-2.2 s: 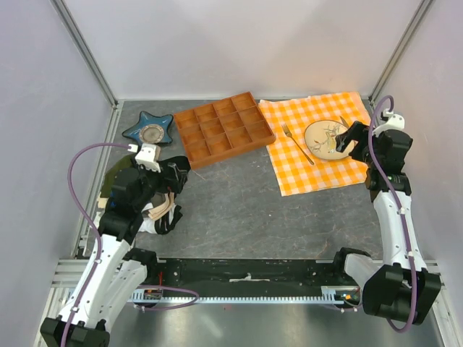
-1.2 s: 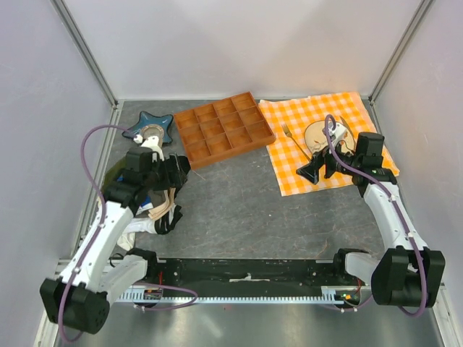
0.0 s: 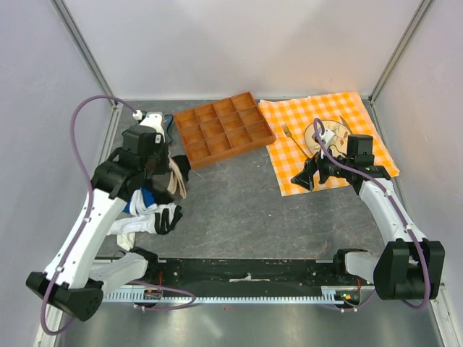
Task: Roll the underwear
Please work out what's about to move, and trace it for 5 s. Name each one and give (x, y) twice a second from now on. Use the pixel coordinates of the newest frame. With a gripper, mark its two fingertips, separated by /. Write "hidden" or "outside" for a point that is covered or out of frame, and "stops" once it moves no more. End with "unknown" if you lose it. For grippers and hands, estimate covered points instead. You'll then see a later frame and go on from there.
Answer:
olive-gray underwear with beige waistband: (168, 181) (223, 181) (246, 197) (263, 207) (263, 207) (263, 207) (264, 206) (264, 206) (263, 206) (259, 217) (254, 223)
robot's left gripper: (168, 160)/(168, 160) (216, 164)/(216, 164) (250, 189)/(256, 190) (218, 164)/(233, 167) (202, 203)/(215, 204) (212, 204)/(223, 206) (230, 206)/(241, 208) (254, 204)/(263, 207) (250, 205)/(250, 205) (233, 205)/(233, 205) (218, 208)/(218, 208)
robot's right gripper: (292, 179)/(304, 165) (292, 181)/(303, 166) (293, 183)/(303, 167) (270, 219)/(269, 197) (261, 209)/(267, 195) (265, 199)/(267, 196) (273, 192)/(273, 192) (275, 191)/(275, 191) (274, 191)/(274, 191) (282, 182)/(282, 182) (291, 201)/(291, 201)

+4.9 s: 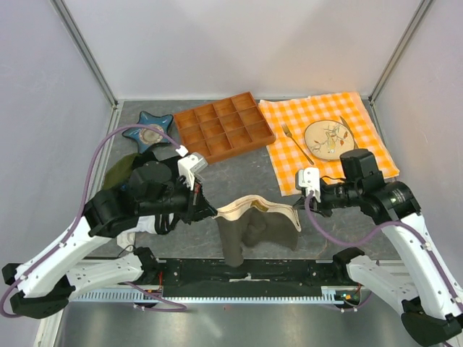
olive-gray underwear with beige waistband: (255, 226) (252, 215) (250, 205) (250, 206) (251, 214) (252, 221) (252, 221) (252, 221) (252, 220) (252, 217) (252, 212)
robot's left gripper: (218, 211)/(218, 211) (208, 181)/(213, 181) (189, 159)/(203, 161) (183, 184)/(198, 188) (193, 193)/(207, 195) (196, 203)/(210, 203) (195, 209)/(206, 208) (195, 212)/(205, 211) (193, 214)/(204, 213) (201, 212)/(201, 212) (201, 182)/(201, 182)
robot's right gripper: (293, 204)/(293, 204) (281, 179)/(281, 179) (281, 193)/(282, 178) (276, 237)/(271, 227) (263, 255)/(262, 254) (261, 215)/(258, 205) (241, 179)/(237, 170) (233, 185)/(228, 176) (233, 184)/(229, 177) (232, 181)/(232, 181) (240, 160)/(240, 160)

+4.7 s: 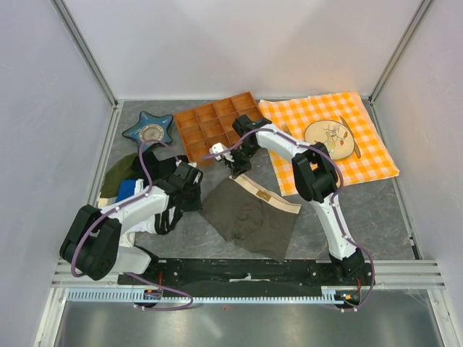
olive-gray underwear with beige waistband: (252, 216) (251, 210) (250, 203) (255, 210) (260, 217) (263, 219) (266, 222) (267, 219) (259, 208) (251, 197) (251, 200)
robot's left gripper: (200, 208)/(200, 208) (204, 174)/(204, 174) (215, 183)/(215, 183) (230, 209)/(230, 209) (242, 222)/(242, 222) (246, 231)/(246, 231) (254, 238)/(256, 239) (251, 237)/(251, 237) (229, 191)/(229, 191) (215, 173)/(215, 173) (217, 174)/(217, 174)
robot's right gripper: (233, 176)/(233, 176) (245, 154)/(245, 154) (258, 168)/(258, 168) (274, 181)/(274, 181) (281, 198)/(281, 198) (286, 207)/(286, 206) (293, 219)/(292, 215) (291, 210)/(291, 210) (269, 167)/(269, 167) (255, 149)/(255, 149) (260, 160)/(260, 160)

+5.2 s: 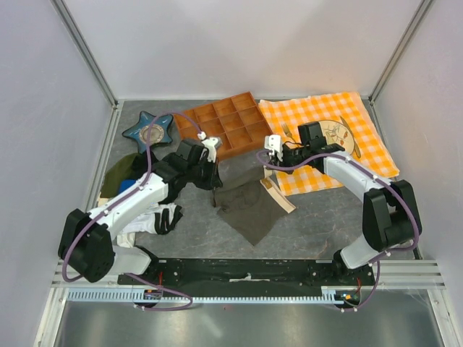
olive-gray underwear with beige waistband: (252, 203) (257, 210) (260, 212) (262, 211) (258, 212) (256, 212) (253, 211) (251, 210) (252, 206) stops
robot's left gripper: (222, 185)/(222, 185) (235, 211)/(235, 211) (243, 223)/(243, 223) (249, 232)/(252, 233) (247, 223)/(250, 224) (231, 212)/(233, 212) (219, 207)/(225, 206) (205, 201)/(219, 201) (209, 208)/(221, 208) (216, 207)/(224, 207) (224, 208)/(224, 208)
robot's right gripper: (267, 167)/(267, 167) (277, 188)/(277, 188) (282, 197)/(282, 197) (294, 214)/(293, 209) (289, 209)/(288, 209) (287, 211)/(287, 211) (267, 184)/(268, 183) (260, 182)/(260, 182) (258, 170)/(258, 170) (266, 176)/(268, 170) (266, 180)/(267, 174)

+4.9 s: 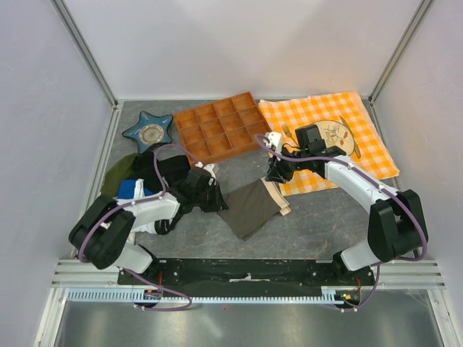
olive-gray underwear with beige waistband: (252, 206) (241, 205) (238, 205) (236, 205) (235, 204) (238, 207) (245, 213) stops
robot's left gripper: (226, 207)/(227, 207) (212, 201)/(213, 201) (205, 189)/(213, 188) (207, 194)/(215, 194) (207, 195)/(215, 194) (213, 201)/(219, 200) (226, 220)/(233, 223) (227, 235)/(236, 246) (237, 236)/(245, 250) (238, 238)/(242, 244) (242, 243)/(242, 243)
robot's right gripper: (266, 178)/(268, 173) (268, 205)/(266, 194) (269, 225)/(263, 212) (265, 223)/(260, 211) (261, 217)/(260, 215) (262, 220)/(262, 220) (271, 227)/(271, 227) (274, 225)/(274, 225) stops

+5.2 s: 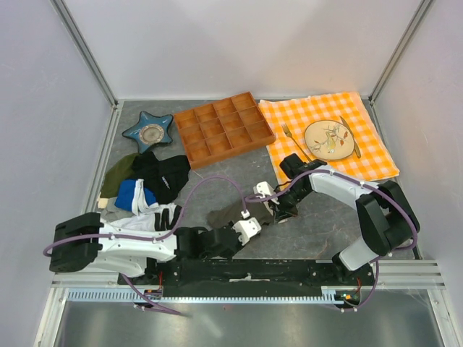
olive-gray underwear with beige waistband: (245, 215) (242, 208) (241, 198) (238, 195) (231, 191) (222, 187) (218, 187) (214, 189) (211, 188) (208, 187) (207, 188)
robot's left gripper: (244, 241)/(244, 241) (236, 229)/(236, 229) (229, 222)/(229, 222) (226, 220)/(226, 220) (220, 213)/(220, 213) (214, 207)/(214, 207) (208, 204)/(208, 204) (201, 202)/(201, 202) (194, 201)/(194, 201) (185, 193)/(191, 192) (201, 189)/(206, 189)
robot's right gripper: (274, 221)/(274, 221) (267, 206)/(267, 206) (262, 198)/(262, 198) (259, 193)/(259, 193) (251, 184)/(251, 184) (239, 176)/(239, 176) (227, 171)/(227, 171) (221, 170)/(221, 170) (220, 168)/(220, 168) stops

